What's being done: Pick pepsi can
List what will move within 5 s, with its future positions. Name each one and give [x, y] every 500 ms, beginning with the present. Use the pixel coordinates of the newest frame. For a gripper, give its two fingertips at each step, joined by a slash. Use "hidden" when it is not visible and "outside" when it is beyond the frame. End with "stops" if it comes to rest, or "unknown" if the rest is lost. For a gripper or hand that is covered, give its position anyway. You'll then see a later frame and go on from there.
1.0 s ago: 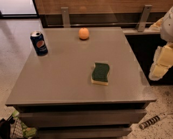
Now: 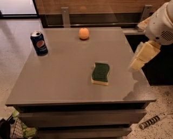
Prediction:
robot gripper: [130, 69]/[138, 25] [106, 68]/[122, 30] [86, 57]/[107, 22] [75, 47]/[99, 13] [71, 44]/[96, 12] [68, 41]/[93, 10] [61, 43]/[85, 15] [52, 47]/[75, 21] [42, 51]/[64, 28] [35, 52]/[56, 30] [30, 50]/[47, 32]

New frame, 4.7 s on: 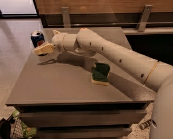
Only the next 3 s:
blue pepsi can: [39, 43] [39, 43] [39, 44] [38, 44] [37, 43] [36, 40] [35, 31]
robot gripper: [33, 52]/[54, 31] [29, 49]/[44, 33] [28, 46]/[39, 34] [29, 45]/[37, 36] [28, 44]/[36, 35] [27, 41]/[35, 31] [26, 35]/[34, 22]

